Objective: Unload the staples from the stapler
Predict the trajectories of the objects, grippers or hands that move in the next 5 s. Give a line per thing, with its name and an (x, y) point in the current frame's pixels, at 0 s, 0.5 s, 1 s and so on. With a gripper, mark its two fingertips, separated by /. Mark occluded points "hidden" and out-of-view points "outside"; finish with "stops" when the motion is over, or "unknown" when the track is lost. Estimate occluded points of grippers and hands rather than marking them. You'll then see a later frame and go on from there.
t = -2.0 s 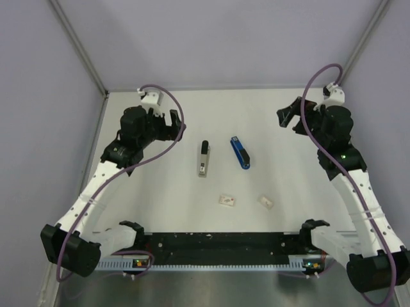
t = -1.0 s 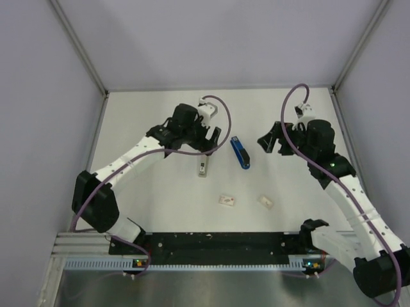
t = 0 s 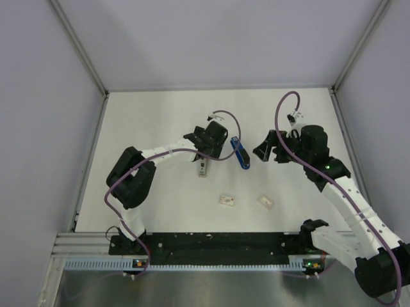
grey and black stapler: (204, 159) (204, 159) (204, 158) (206, 163) (217, 175) (225, 183) (226, 185) (225, 183) (222, 181) (217, 174) (205, 161)
robot's left gripper: (197, 147)/(213, 152) (199, 147)/(211, 151) (203, 150)/(207, 151) (204, 155)/(210, 158) (217, 165)/(221, 170) (231, 173)/(232, 178) (232, 175)/(233, 180) (233, 175)/(233, 180) (230, 172)/(231, 177) (221, 158)/(222, 163) (200, 137)/(204, 140)
robot's right gripper: (254, 150)/(272, 150) (253, 151)/(271, 150) (252, 152)/(270, 151) (244, 161)/(261, 157) (240, 170)/(254, 161) (240, 176)/(248, 165) (238, 180)/(242, 172) (238, 179)/(238, 177) (237, 180)/(237, 179) (237, 178)/(237, 178) (229, 171)/(230, 171)

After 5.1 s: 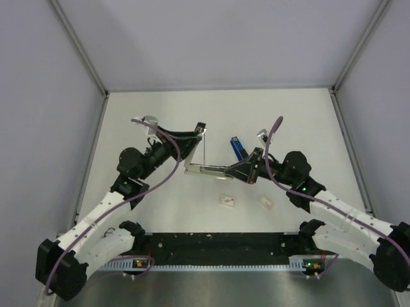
grey and black stapler: (202, 157) (189, 152) (183, 150) (181, 153) (180, 160) (184, 159) (182, 145) hidden hidden (184, 152) (184, 152)
robot's left gripper: (194, 132)/(199, 135) (180, 119)/(185, 120) (175, 117)/(181, 117) (179, 124)/(185, 124) (179, 133)/(186, 133) (179, 135)/(186, 135) (178, 122)/(186, 122) (182, 134)/(188, 135) (184, 142)/(190, 143) (182, 143)/(188, 144) (178, 135)/(198, 140)
robot's right gripper: (225, 170)/(225, 170) (207, 186)/(208, 185) (192, 185)/(192, 185) (183, 190)/(184, 190) (181, 186)/(183, 185) (189, 181)/(192, 180) (211, 164)/(215, 162) (221, 173)/(226, 170) (223, 173)/(229, 170) (229, 163)/(239, 160) (235, 164)/(248, 161)

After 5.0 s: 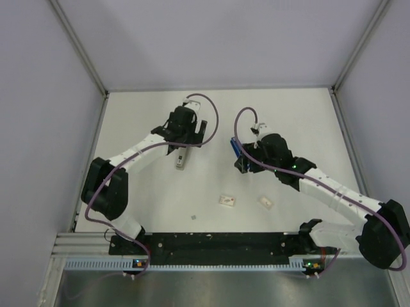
blue and black stapler: (240, 153) (240, 153) (240, 153) (240, 153) (240, 153) (240, 153) (240, 155) (237, 152) (234, 148) (231, 148) (227, 172)
robot's left gripper: (179, 134)/(199, 139) (212, 129)/(223, 146) (240, 140)/(238, 161) (250, 140)/(243, 160) (245, 148)/(237, 166) (249, 147)/(241, 162) (245, 153)/(242, 158) (242, 149)/(241, 155) (239, 140)/(241, 145) (235, 142)/(237, 148) (233, 166)/(233, 171)
robot's right gripper: (236, 164)/(249, 161) (249, 163)/(263, 158) (253, 176)/(266, 169) (254, 180)/(266, 173) (254, 181)/(266, 173) (252, 183)/(264, 176) (252, 183)/(264, 176) (253, 182)/(265, 174) (256, 171)/(269, 164) (255, 160)/(269, 154) (249, 164)/(257, 157)

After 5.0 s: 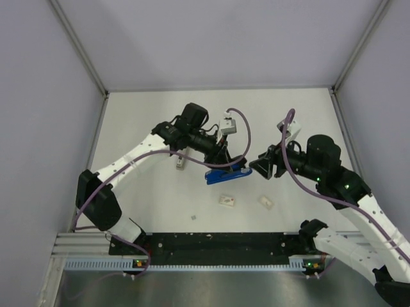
blue and black stapler: (227, 172) (227, 175) (227, 175) (228, 174) (227, 166) (222, 155) (218, 146) (218, 144) (216, 144) (217, 144) (224, 142)
robot's left gripper: (232, 165)/(233, 170) (234, 169)/(234, 174) (235, 168)/(234, 173) (237, 167)/(236, 171) (237, 150)/(238, 155) (232, 133)/(235, 137) (229, 116)/(232, 118) (233, 116)/(238, 118) (230, 117)/(236, 119) (228, 118)/(234, 121) (232, 121)/(237, 124)
robot's right gripper: (250, 163)/(258, 156) (243, 173)/(249, 163) (239, 175)/(242, 169) (240, 177)/(243, 172) (240, 179)/(242, 176) (232, 174)/(234, 172) (218, 178)/(220, 176) (211, 174)/(216, 170) (207, 169)/(212, 165) (208, 164)/(214, 161) (220, 163)/(227, 158)

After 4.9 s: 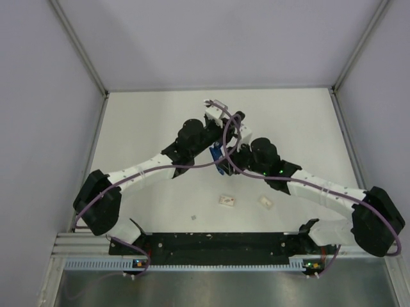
blue and black stapler: (224, 145) (221, 134) (217, 130) (217, 131) hidden (207, 142) stops
robot's left gripper: (232, 121)/(238, 125) (225, 116)/(231, 120) (221, 112)/(226, 115) (215, 120)/(221, 123) (206, 135)/(212, 137) (204, 135)/(210, 137) (204, 138)/(214, 141) (196, 117)/(212, 120) (179, 135)/(201, 139) (178, 154)/(197, 162) (178, 159)/(197, 168)
robot's right gripper: (218, 163)/(225, 159) (232, 160)/(241, 155) (234, 161)/(243, 158) (235, 164)/(244, 161) (234, 166)/(242, 162) (234, 167)/(244, 163) (234, 169)/(245, 164) (236, 170)/(248, 164) (227, 170)/(236, 166) (219, 165)/(228, 162) (220, 166)/(227, 163)

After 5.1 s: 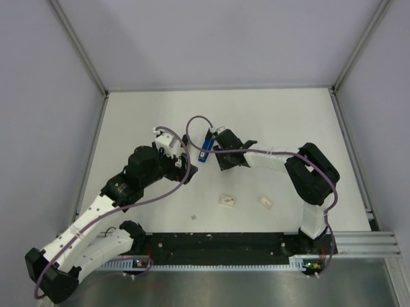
robot's right gripper: (221, 166)/(227, 164) (223, 165)/(226, 164) (223, 165)/(226, 164) (224, 167)/(227, 165) (226, 167)/(226, 166) (232, 163)/(233, 162) (257, 185)/(258, 184) (265, 199)/(266, 199) (264, 201)/(266, 201) (262, 200)/(265, 200) (249, 195)/(255, 195)

